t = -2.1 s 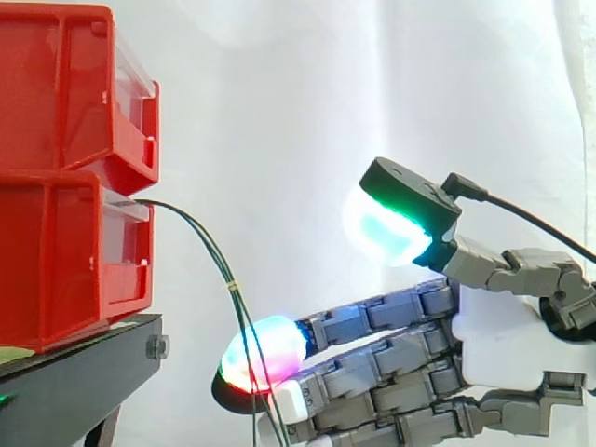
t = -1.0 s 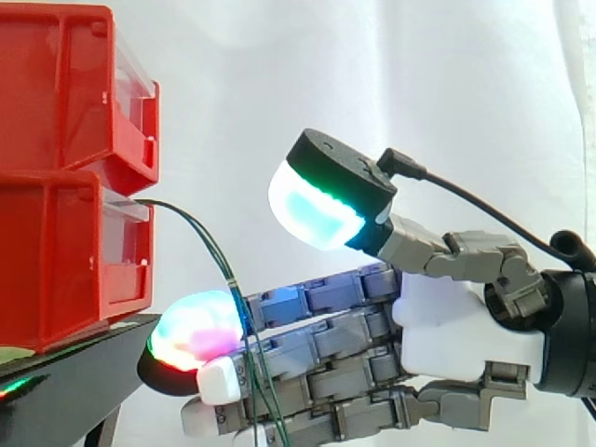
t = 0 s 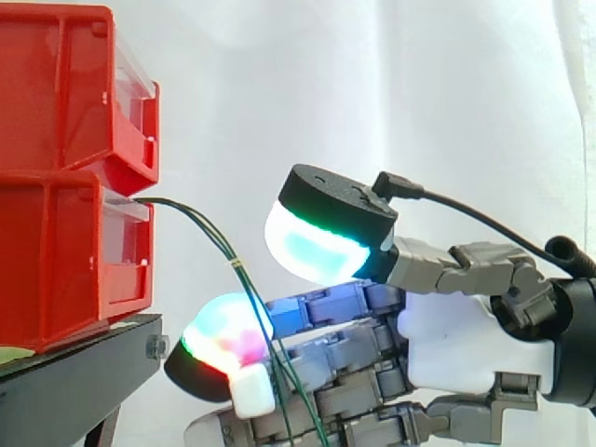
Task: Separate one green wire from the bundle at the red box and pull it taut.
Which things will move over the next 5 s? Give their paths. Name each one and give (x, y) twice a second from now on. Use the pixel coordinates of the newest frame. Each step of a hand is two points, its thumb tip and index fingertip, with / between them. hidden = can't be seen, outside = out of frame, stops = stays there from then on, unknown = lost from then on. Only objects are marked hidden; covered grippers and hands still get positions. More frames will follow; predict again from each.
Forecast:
thin green wire: (255, 291) (333, 248) (333, 243) (334, 238) (335, 227) (335, 227) (330, 237) (326, 246) (329, 248) (328, 256) (324, 257)
thin green wire: (250, 291) (319, 250) (322, 245) (325, 239) (331, 225) (331, 223) (325, 233) (320, 243) (323, 248) (316, 249) (313, 248)
thin green wire: (253, 295) (326, 253) (325, 247) (327, 242) (337, 221) (340, 218) (331, 231) (323, 245) (333, 250) (326, 254) (319, 253)
five-fingered robot hand: (277, 248)/(204, 321) (287, 197)/(263, 218) (284, 182)/(268, 211) (279, 187)/(274, 207) (269, 171)/(271, 188) (267, 169)/(270, 184) (273, 188)/(272, 196) (279, 207)/(273, 208) (274, 202)/(279, 217) (284, 226)/(286, 228) (286, 228)/(289, 232)

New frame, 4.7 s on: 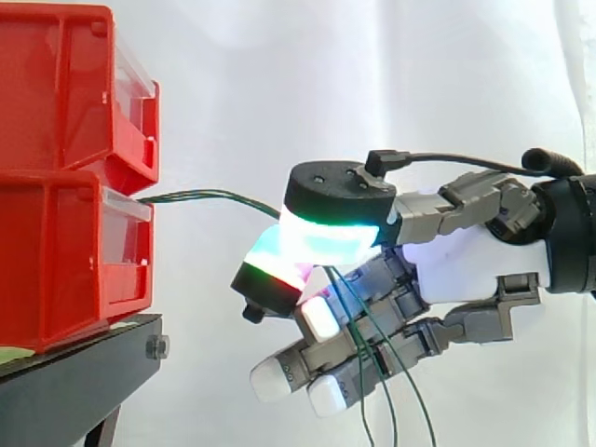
thin green wire: (326, 261) (323, 254) (329, 250) (341, 246) (349, 245) (352, 242) (351, 237) (352, 237) (352, 237) (352, 231) (359, 220)
thin green wire: (310, 249) (315, 247) (325, 247) (335, 244) (340, 241) (342, 237) (343, 233) (344, 234) (345, 234) (345, 227) (351, 215)
thin green wire: (318, 256) (320, 251) (332, 251) (345, 246) (347, 242) (346, 239) (346, 234) (347, 234) (348, 234) (348, 227) (354, 214)
five-fingered robot hand: (292, 244)/(289, 233) (281, 217)/(290, 231) (283, 210)/(296, 232) (288, 207)/(303, 229) (294, 206)/(308, 226) (294, 197)/(309, 223) (289, 183)/(307, 220) (288, 190)/(309, 222) (288, 197)/(310, 223) (287, 190)/(310, 215) (288, 175)/(313, 202)

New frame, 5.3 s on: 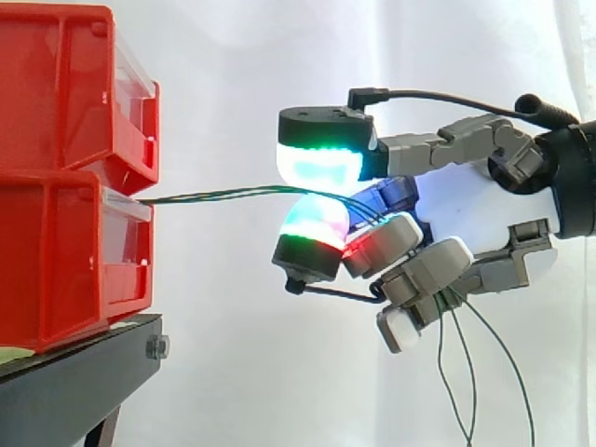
thin green wire: (372, 217) (366, 217) (360, 216) (359, 210) (353, 218) (346, 230) (338, 242) (343, 234) (352, 221) (362, 207) (381, 204)
thin green wire: (361, 213) (359, 214) (354, 214) (354, 216) (326, 235) (290, 259) (255, 282) (248, 286) (249, 286) (246, 287) (237, 292)
thin green wire: (365, 212) (363, 212) (358, 210) (361, 218) (358, 227) (352, 237) (347, 247) (352, 242) (361, 234) (346, 239) (272, 281)
five-fingered robot hand: (291, 179)/(320, 199) (304, 185)/(320, 205) (309, 185)/(321, 203) (300, 176)/(320, 198) (302, 188)/(322, 210) (308, 205)/(326, 225) (313, 223)/(329, 241) (311, 214)/(328, 231) (308, 198)/(326, 214) (307, 180)/(325, 195) (321, 173)/(338, 188)

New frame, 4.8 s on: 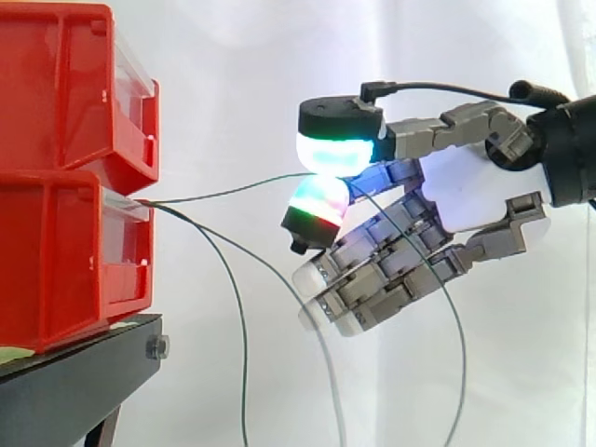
thin green wire: (370, 197) (398, 213) (405, 222) (377, 263) (369, 281) (365, 291) (378, 264) (390, 245) (412, 249) stops
thin green wire: (279, 276) (262, 289) (258, 292) (257, 296) (251, 297) (247, 297) (245, 295) stops
five-fingered robot hand: (310, 165)/(327, 181) (336, 184)/(356, 200) (342, 194)/(362, 210) (352, 248)/(372, 267) (355, 267)/(375, 288) (358, 279)/(379, 299) (373, 253)/(393, 272) (384, 235)/(403, 253) stops

